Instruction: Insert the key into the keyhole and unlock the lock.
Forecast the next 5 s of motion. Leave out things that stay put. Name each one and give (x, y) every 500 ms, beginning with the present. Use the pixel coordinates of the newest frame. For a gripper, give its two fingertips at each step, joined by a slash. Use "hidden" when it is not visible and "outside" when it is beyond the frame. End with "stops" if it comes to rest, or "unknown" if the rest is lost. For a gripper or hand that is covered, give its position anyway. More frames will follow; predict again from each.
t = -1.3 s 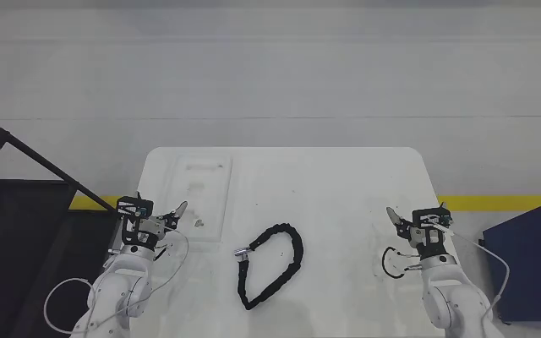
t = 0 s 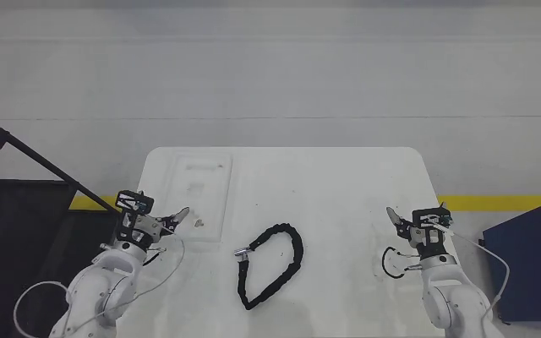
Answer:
small metal key: (199, 223) hidden hidden hidden (199, 223) (199, 223) (199, 223) (197, 224) (192, 218) (200, 218) (211, 228)
robot's left gripper: (142, 194)/(191, 210) (149, 201)/(191, 215) (166, 211)/(206, 224) (179, 219)/(213, 227) (189, 221)/(207, 226) (194, 223)/(206, 227) (199, 222)/(204, 224) (200, 225)/(201, 225) (186, 216)/(187, 216) (194, 214)/(194, 214) (209, 230)/(209, 230)

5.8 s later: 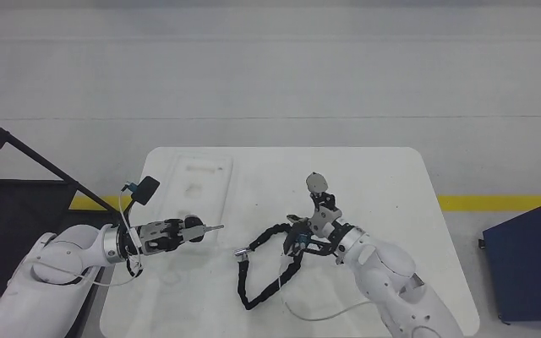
black chain lock with silver cylinder: (270, 264) (270, 264) (270, 264) (270, 264) (270, 264) (270, 263) (270, 258) (271, 248) (277, 247) (284, 270) (292, 286)
robot's right gripper: (289, 217)/(310, 174) (272, 232)/(278, 188) (273, 265)/(267, 209) (265, 268)/(248, 218) (260, 254)/(250, 224) (259, 243)/(254, 232) (255, 241)/(253, 238) (260, 216)/(260, 215) (261, 224)/(261, 223) (282, 255)/(282, 254) (293, 267)/(293, 265)

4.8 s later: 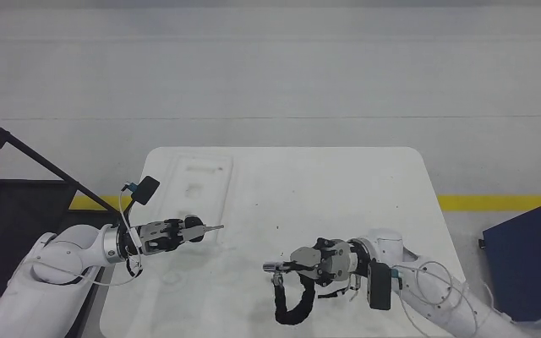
black chain lock with silver cylinder: (292, 289) (292, 282) (292, 274) (293, 260) (305, 238) (301, 241) (294, 249) stops
robot's right gripper: (293, 268)/(293, 266) (293, 267)/(293, 265) (293, 267)/(293, 265) (299, 236)/(299, 235) (317, 203)/(317, 202) (310, 215)/(310, 215) (297, 224)/(296, 223) (302, 218)/(302, 217) (320, 210)/(319, 209) (311, 218)/(310, 217) (304, 217)/(304, 217)

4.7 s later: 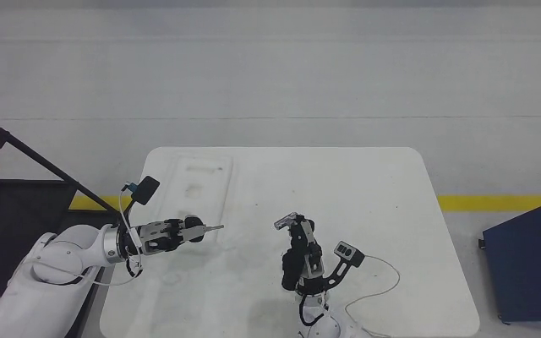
small metal key: (211, 228) (216, 228) (221, 227) (229, 233) (239, 240) (243, 236) (243, 231) (238, 234) (234, 237) (241, 236) (251, 240)
robot's left gripper: (207, 228)/(207, 228) (207, 228)/(207, 228) (211, 227)/(211, 227) (230, 239)/(230, 239) (230, 239)/(230, 239) (247, 236)/(247, 237) (236, 228)/(236, 228) (236, 235)/(235, 235) (231, 242)/(231, 243) (234, 229)/(235, 229) (248, 240)/(248, 241)

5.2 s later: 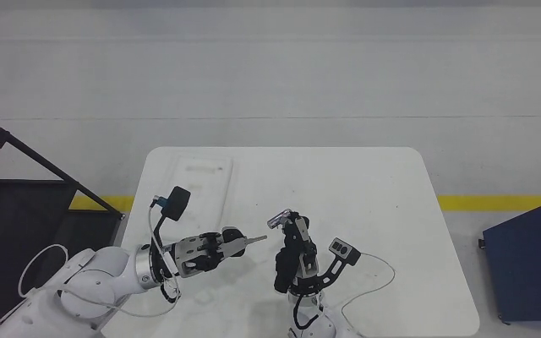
small metal key: (252, 241) (249, 230) (250, 237) (254, 232) (257, 228) (258, 229) (257, 230) (256, 230) (255, 228) (258, 227) (261, 225)
robot's left gripper: (247, 240)/(247, 240) (244, 230)/(244, 230) (246, 237)/(246, 237) (249, 232)/(249, 232) (253, 229)/(253, 229) (254, 228)/(254, 228) (253, 231)/(253, 231) (250, 232)/(251, 232) (252, 228)/(252, 229) (255, 223)/(256, 224) (256, 223)/(256, 223)

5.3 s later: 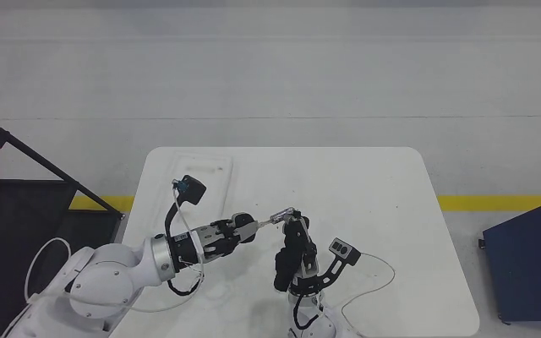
small metal key: (262, 224) (264, 222) (265, 219) (260, 216) (255, 214) (251, 214) (241, 223) (233, 230) (233, 230) (232, 233) (231, 237)
black chain lock with silver cylinder: (287, 250) (288, 250) (287, 249) (276, 251) (272, 251) (276, 247) (273, 250) (270, 253) (270, 253) (268, 256) (267, 259)
robot's left gripper: (258, 225)/(258, 225) (264, 223)/(264, 223) (263, 221)/(264, 222) (261, 217)/(262, 217) (247, 208)/(263, 219) (223, 197)/(247, 218) (212, 212)/(219, 238) (220, 218)/(224, 256) (225, 222)/(228, 255) (229, 230)/(230, 238) (229, 236)/(229, 236)
robot's right gripper: (297, 216)/(296, 216) (297, 216)/(296, 216) (297, 216)/(296, 216) (271, 226)/(270, 226) (271, 225)/(270, 225) (273, 223)/(272, 223) (267, 229)/(266, 228) (261, 230)/(261, 229) (261, 230)/(260, 229) (258, 234)/(258, 234) (256, 237)/(256, 237)

